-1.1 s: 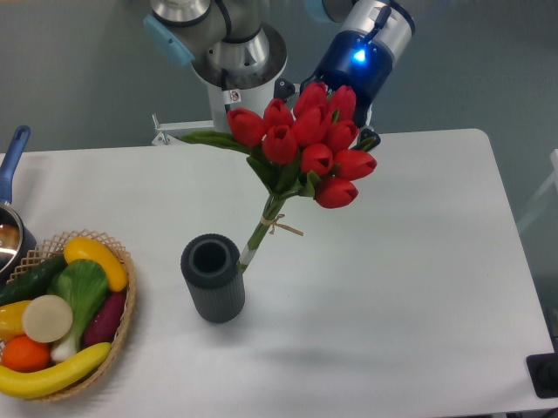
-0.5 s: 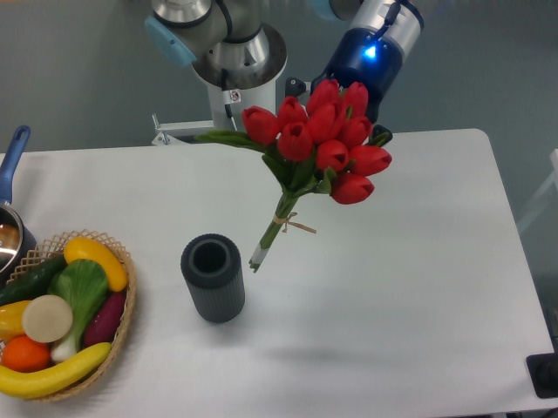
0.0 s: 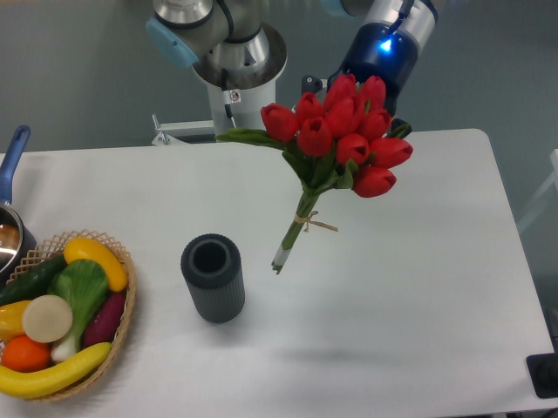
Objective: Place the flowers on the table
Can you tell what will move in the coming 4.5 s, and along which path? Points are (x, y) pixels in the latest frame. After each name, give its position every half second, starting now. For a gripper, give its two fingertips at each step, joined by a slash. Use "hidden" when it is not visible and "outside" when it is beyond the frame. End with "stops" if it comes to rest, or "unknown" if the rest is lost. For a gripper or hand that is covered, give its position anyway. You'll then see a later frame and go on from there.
red tulip bouquet: (330, 152) (355, 171) (373, 187) (381, 202) (378, 219) (364, 243) (355, 257) stops
gripper: (336, 183)/(307, 169) (365, 201)/(337, 192) (393, 206)/(366, 201) (409, 204)/(387, 200) (402, 216)/(384, 209) (389, 237)/(375, 225) (374, 253)/(361, 241) (388, 265)/(355, 236) (412, 263)/(370, 238) (438, 208)/(396, 179)

